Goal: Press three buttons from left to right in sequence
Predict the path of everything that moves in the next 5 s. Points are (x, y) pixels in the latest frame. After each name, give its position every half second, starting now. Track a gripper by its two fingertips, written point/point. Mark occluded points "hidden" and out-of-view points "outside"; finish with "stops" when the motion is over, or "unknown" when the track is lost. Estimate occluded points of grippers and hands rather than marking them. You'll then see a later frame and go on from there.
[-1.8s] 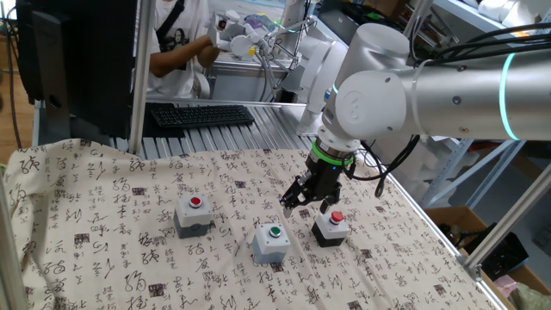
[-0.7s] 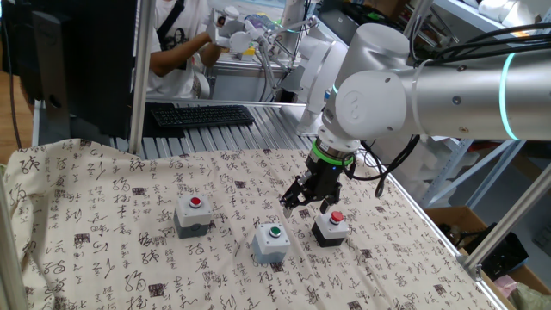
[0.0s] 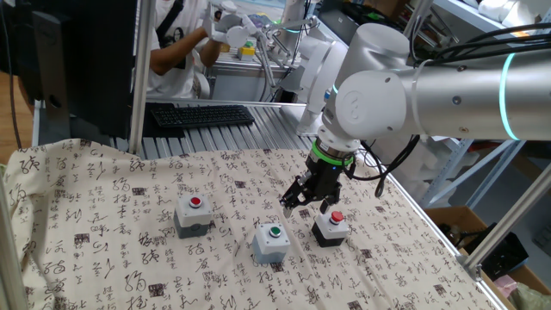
gripper: (285, 217)/(319, 213) (287, 216)/(317, 216) (293, 217)/(308, 220) (300, 219)/(300, 219) (301, 219)/(301, 219) (307, 214)/(307, 214) (317, 212)/(317, 212) stops

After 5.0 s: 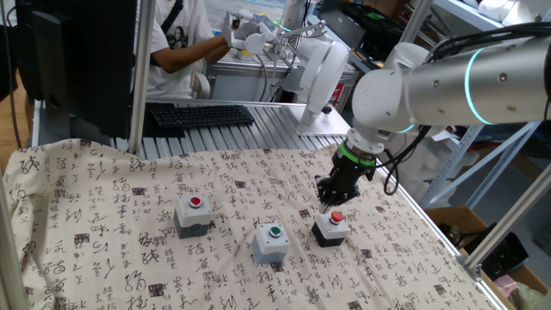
gripper: (321, 212)/(321, 212) (321, 212)/(321, 212) (321, 212)/(321, 212) (321, 212)/(321, 212) (321, 212)/(321, 212) (321, 212)/(321, 212) (322, 211)/(322, 211) (330, 207)/(330, 207) (336, 207)/(336, 207) stops

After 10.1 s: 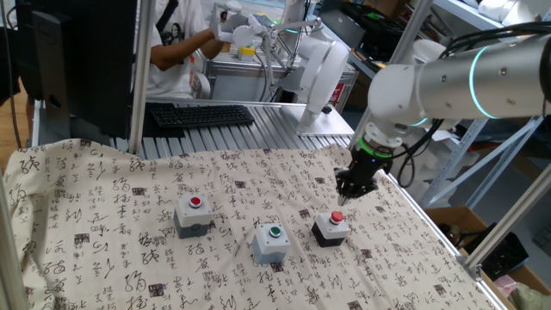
gripper: (337, 205)/(337, 205) (326, 209)/(326, 209) (318, 212)/(318, 212) (318, 212)/(318, 212) (318, 212)/(318, 212) (318, 212)/(318, 212) (318, 212)/(318, 212) (318, 212)/(318, 212) (318, 212)/(318, 212) (316, 212)/(316, 212) (308, 213)/(308, 213)

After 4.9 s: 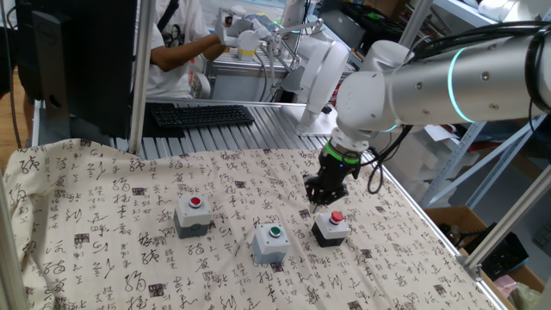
gripper: (309, 212)/(309, 212) (298, 215)/(298, 215) (290, 219)/(290, 219) (284, 223)/(284, 223) (280, 225)/(280, 225) (277, 228)/(277, 228) stops

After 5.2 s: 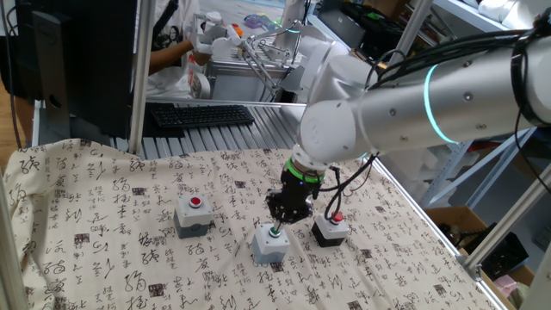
gripper: (276, 229)/(276, 229) (276, 229)/(276, 229) (284, 222)/(284, 222) (284, 221)/(284, 221) (284, 221)/(284, 221) (284, 221)/(284, 221) (283, 221)/(283, 221) (284, 221)/(284, 221) (284, 222)/(284, 222) (274, 220)/(274, 220) (257, 217)/(257, 217)

